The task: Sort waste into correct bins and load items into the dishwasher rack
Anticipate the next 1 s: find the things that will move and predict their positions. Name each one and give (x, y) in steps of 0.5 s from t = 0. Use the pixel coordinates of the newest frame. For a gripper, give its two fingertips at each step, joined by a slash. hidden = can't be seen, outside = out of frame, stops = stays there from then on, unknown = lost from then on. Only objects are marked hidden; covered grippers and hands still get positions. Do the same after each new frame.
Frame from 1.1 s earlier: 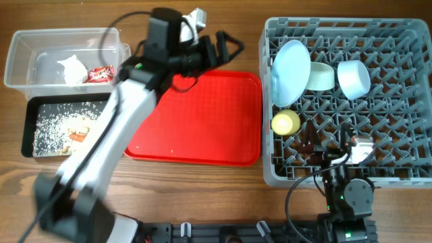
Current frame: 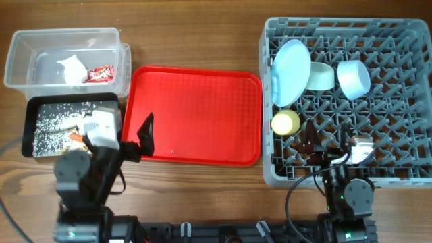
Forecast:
left gripper: (117, 109)/(152, 113) (117, 119)/(157, 125) (121, 123)/(160, 130)

